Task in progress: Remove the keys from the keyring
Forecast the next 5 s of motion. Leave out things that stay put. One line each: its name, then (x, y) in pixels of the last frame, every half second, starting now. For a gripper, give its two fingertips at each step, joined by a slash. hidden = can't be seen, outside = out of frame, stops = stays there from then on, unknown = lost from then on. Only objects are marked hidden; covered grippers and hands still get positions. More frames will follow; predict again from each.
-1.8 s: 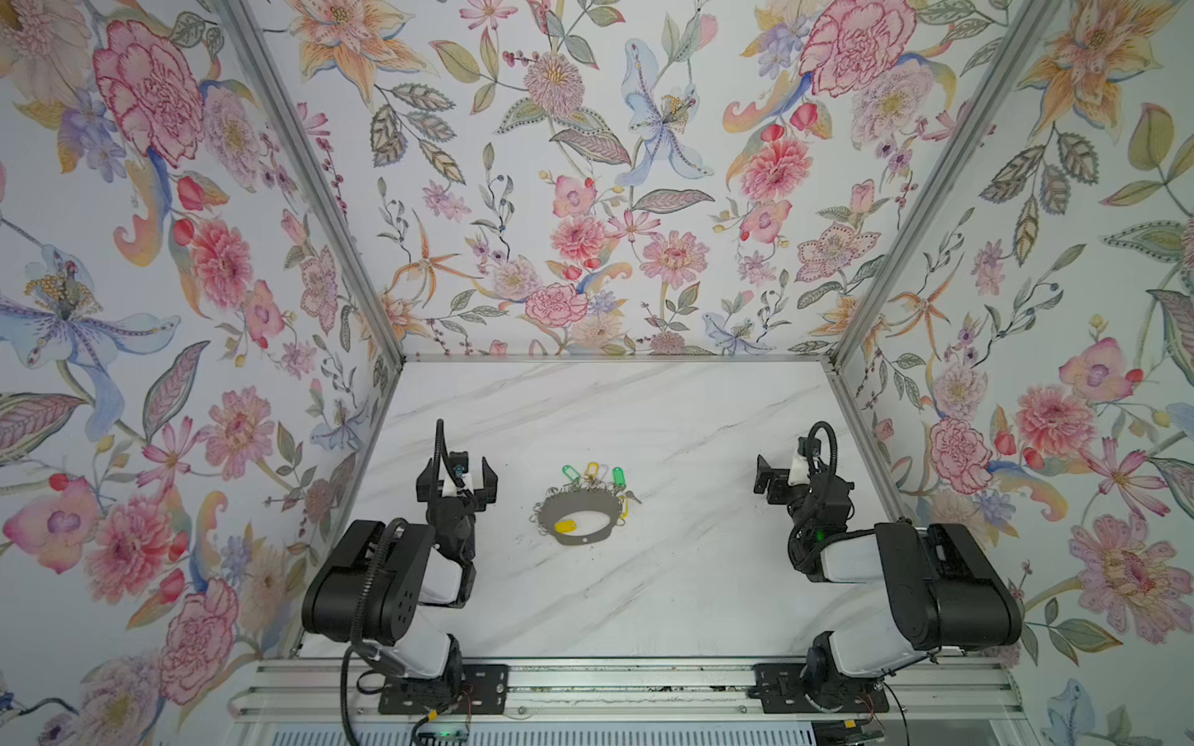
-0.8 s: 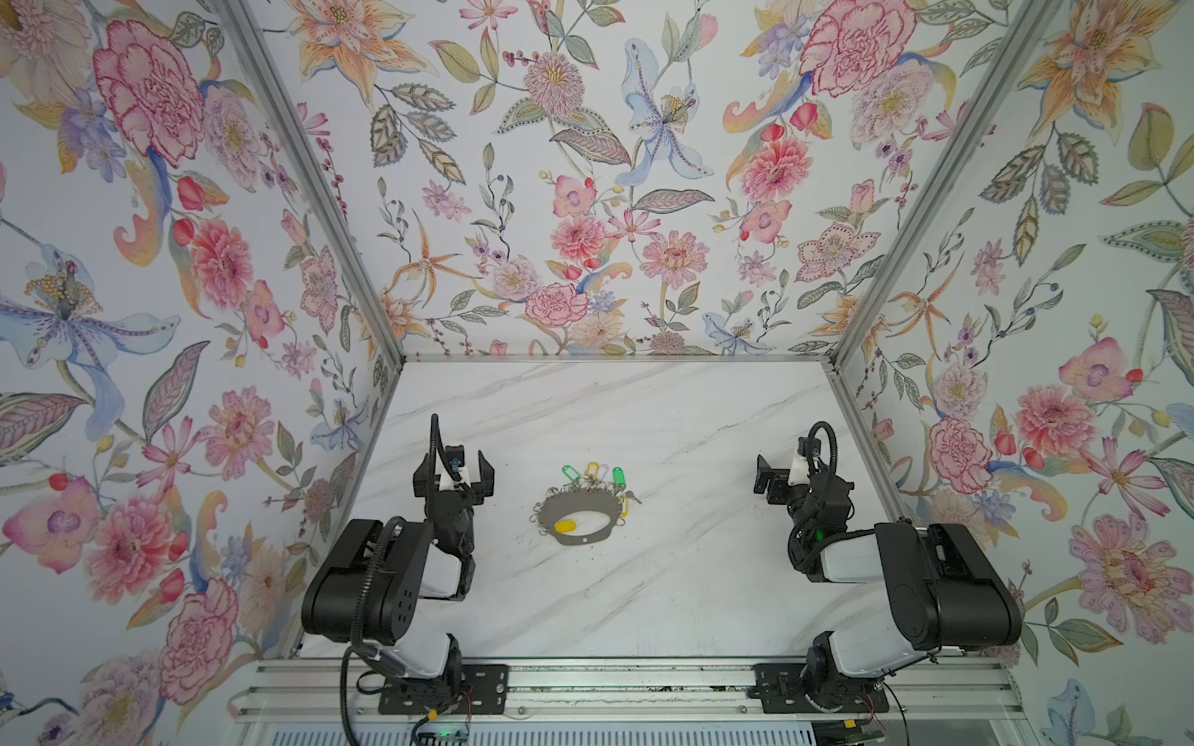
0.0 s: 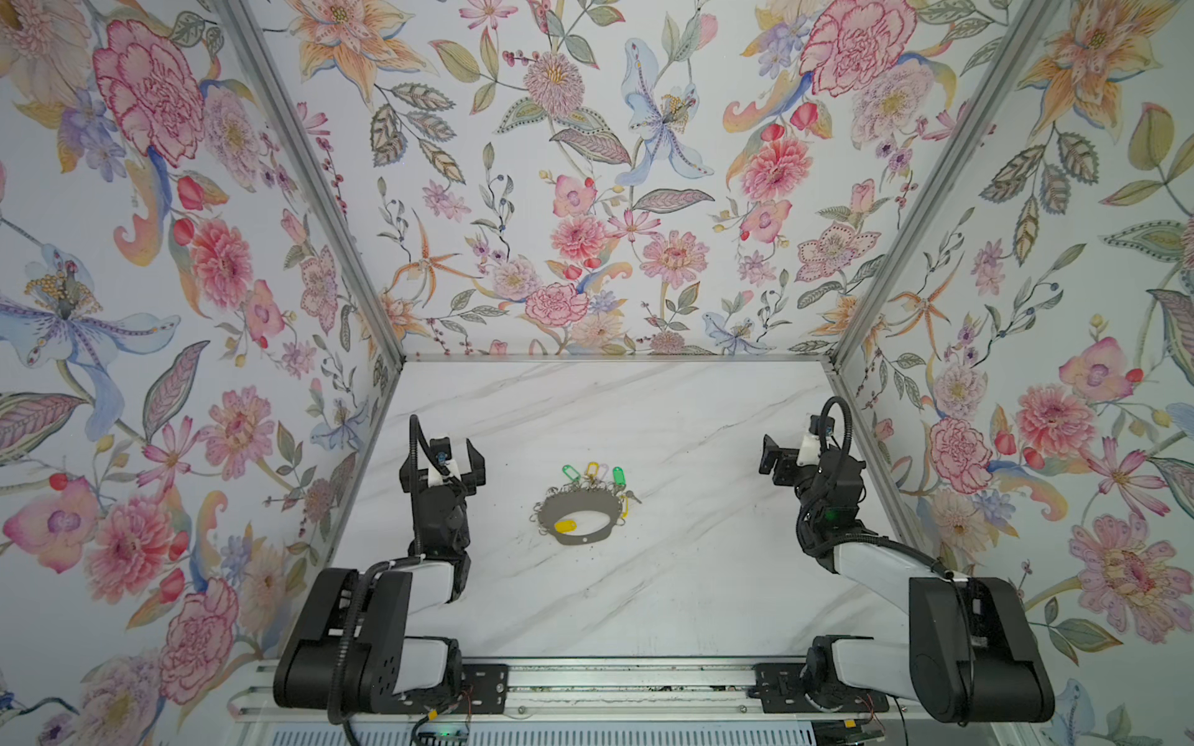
robot's left gripper: (415, 449)/(467, 442) (443, 434)/(492, 428) (481, 444)/(523, 439) (503, 469)/(533, 462) (507, 473)/(536, 468) (512, 469)/(540, 466) (526, 472)/(552, 470) (551, 467)/(577, 468) stops
robot's right gripper: (766, 439)/(813, 442) (710, 446)/(746, 449) (622, 467)/(649, 463) (579, 465)/(597, 463) (577, 467)/(596, 464) (595, 470)/(615, 464) (625, 495)/(643, 492) (613, 501)/(630, 499) (612, 501)/(619, 500) (616, 497)/(617, 497) (606, 491)/(607, 490)

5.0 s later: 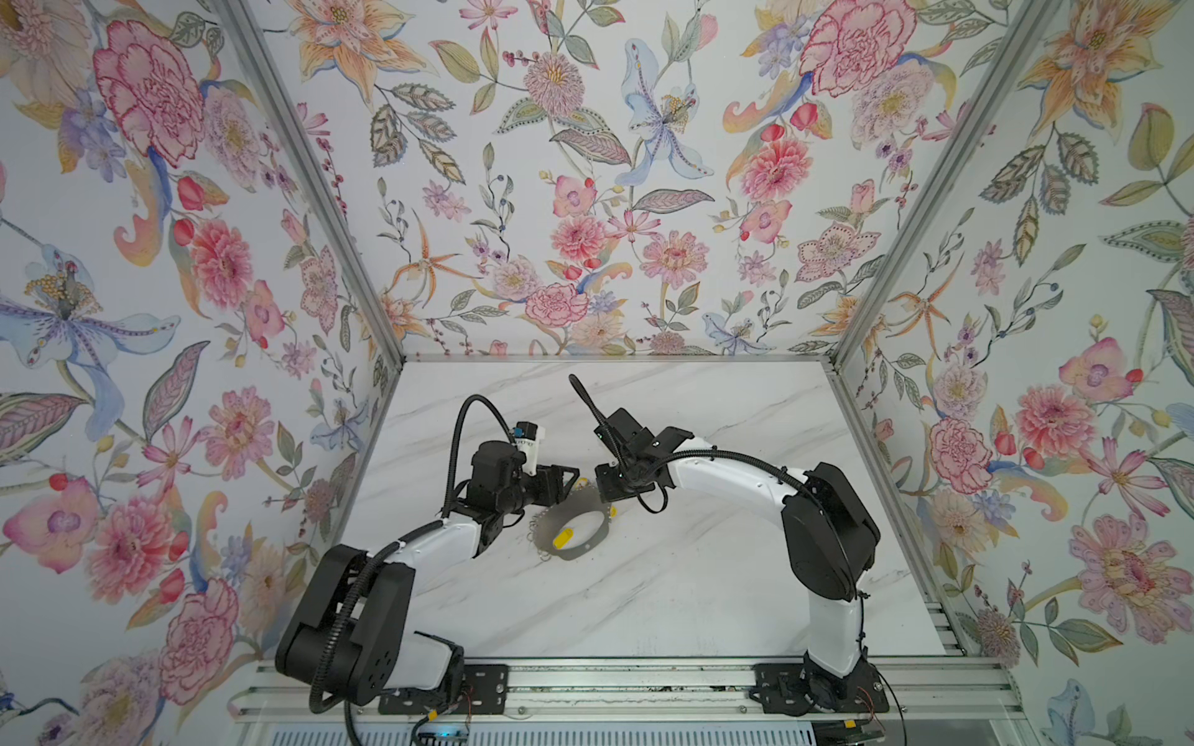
large metal keyring with tagged keys: (575, 520) (567, 535) (558, 550) (550, 565) stops
robot's left gripper: (557, 471)/(579, 473) (554, 471)/(577, 472) (539, 479)/(563, 477) (530, 475)/(554, 472) (530, 476)/(554, 473) (530, 476)/(554, 474) (530, 477)/(555, 474) (545, 490)/(564, 490) (568, 513)/(577, 517) (583, 534)/(587, 536) (580, 532)/(583, 534)
robot's right gripper: (606, 489)/(607, 489) (584, 519)/(587, 518) (590, 529)/(600, 528) (580, 529)/(594, 527) (591, 511)/(603, 508) (584, 516)/(595, 511) (620, 519)/(631, 515) (600, 530)/(613, 525) (609, 515)/(622, 513) stops

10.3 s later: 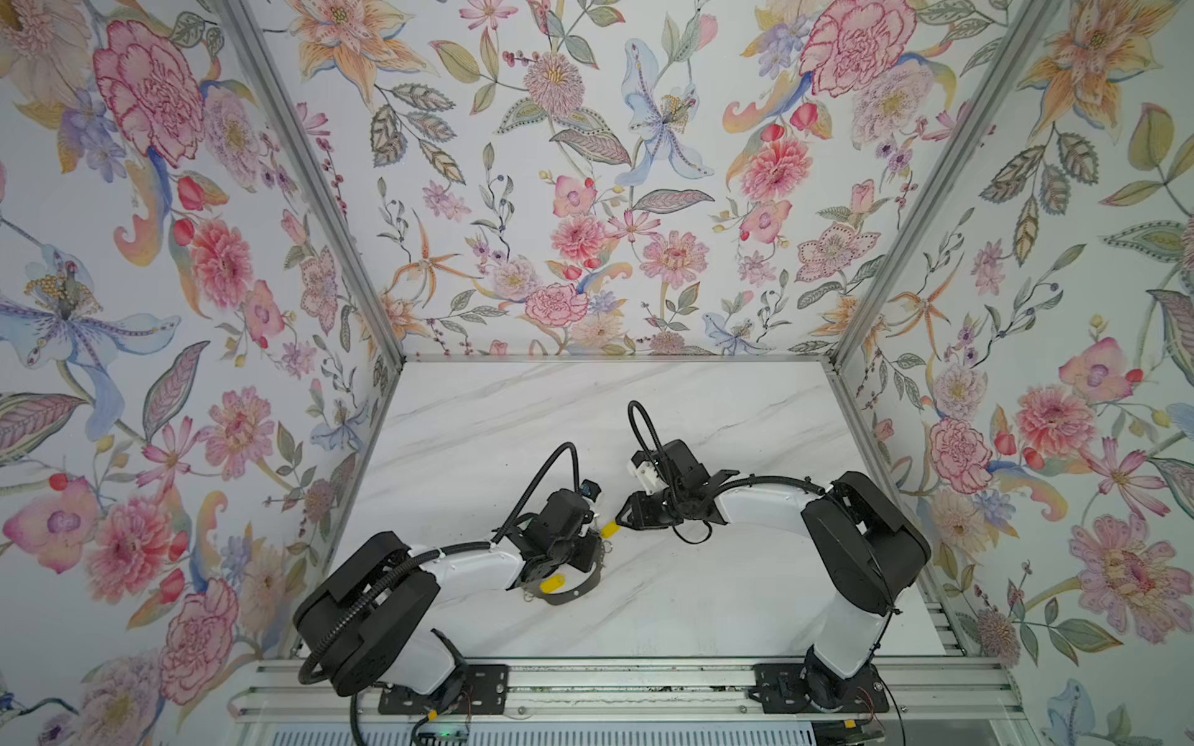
large metal keyring with tagged keys: (563, 563) (563, 563) (568, 561) (569, 561) (563, 565) (555, 569) (553, 569) (547, 570) (540, 570) stops
robot's left gripper: (591, 538)/(601, 543) (588, 533)/(600, 539) (594, 535)/(602, 539) (597, 537)/(598, 538) (588, 532)/(589, 532) (580, 544)/(581, 544) (576, 542)/(577, 542) (569, 541)/(570, 541) (559, 535)/(560, 535) stops
robot's right gripper: (616, 521)/(627, 521) (616, 522)/(627, 522) (618, 524)/(629, 523) (617, 525)/(628, 524) (613, 524)/(624, 523) (599, 528)/(611, 523) (592, 535)/(608, 526) (577, 536)/(591, 526) (572, 539)/(584, 524) (563, 537)/(574, 524) (571, 537)/(583, 530)

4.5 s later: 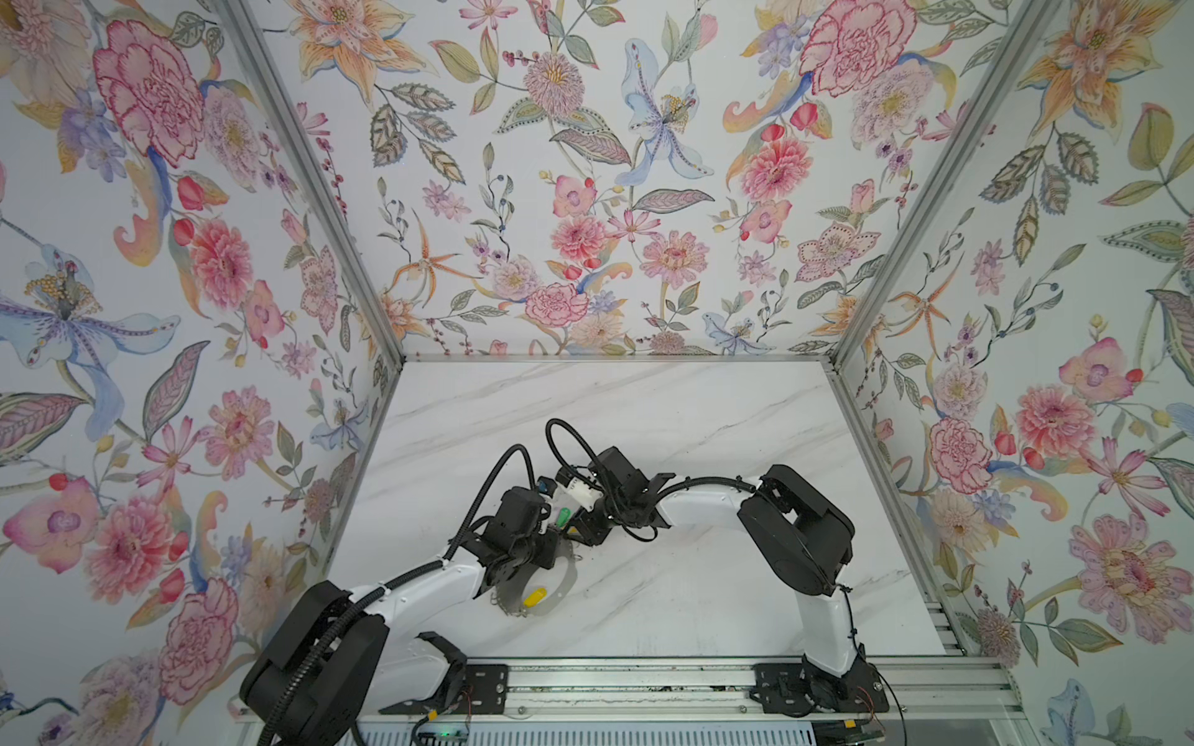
robot's right gripper: (563, 537)/(574, 524) (571, 536)/(583, 531) (573, 540)/(586, 543) (564, 533)/(574, 544) (556, 513)/(562, 527) (562, 500)/(565, 516) (567, 518)/(573, 535) (560, 506)/(564, 527) (558, 510)/(560, 532) (554, 506)/(555, 526) (567, 492)/(568, 503)

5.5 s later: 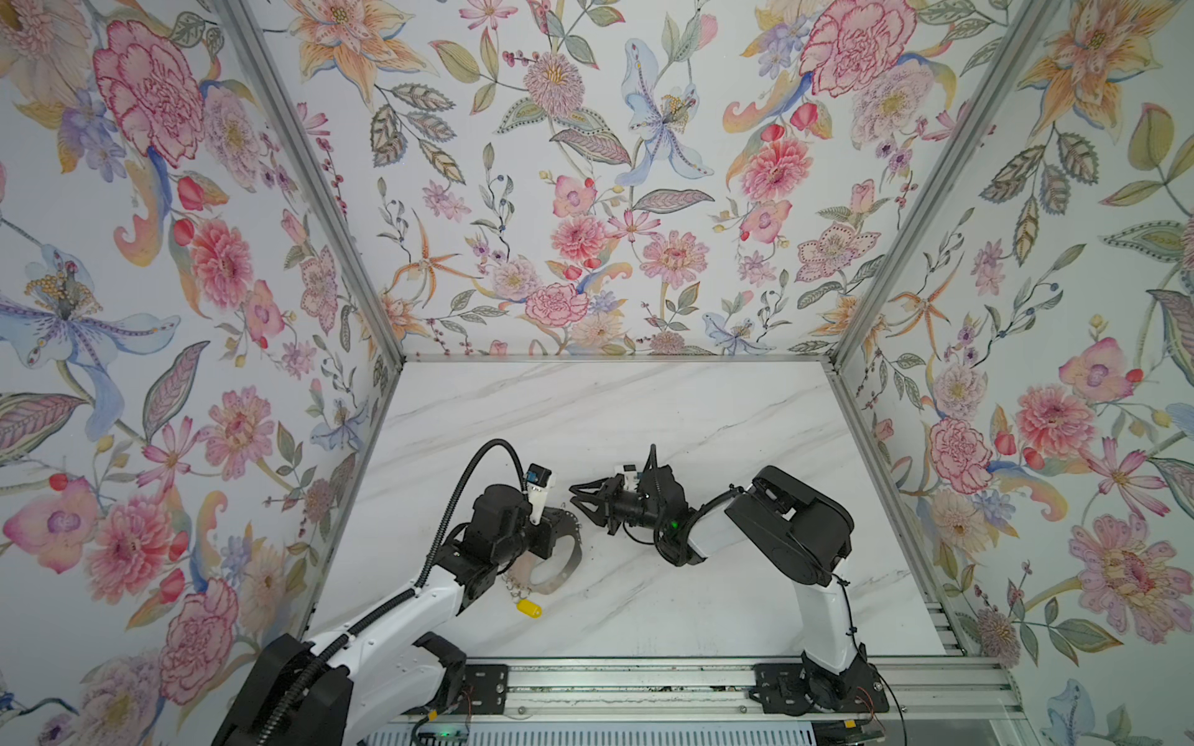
large metal keyring with tagged keys: (543, 558) (542, 553) (545, 548) (549, 548) (550, 548) (550, 548) (550, 543) (568, 526) (586, 509) stops
robot's left gripper: (563, 514)/(563, 514) (563, 510)/(564, 511) (565, 504)/(565, 505) (566, 507)/(567, 507) (566, 507)/(567, 507) (566, 506)/(567, 506) (562, 499)/(563, 500) (565, 489)/(566, 490) (577, 484)/(578, 484) (579, 476)/(580, 476) (578, 470)/(579, 470)
robot's right gripper: (570, 490)/(571, 499) (562, 512)/(565, 534) (558, 499)/(559, 521) (563, 488)/(562, 501) (567, 488)/(567, 492) (574, 492)/(574, 493) (566, 494)/(566, 495) (565, 483)/(566, 484) (575, 454)/(576, 454) (586, 450)/(586, 450) (585, 457)/(585, 457)

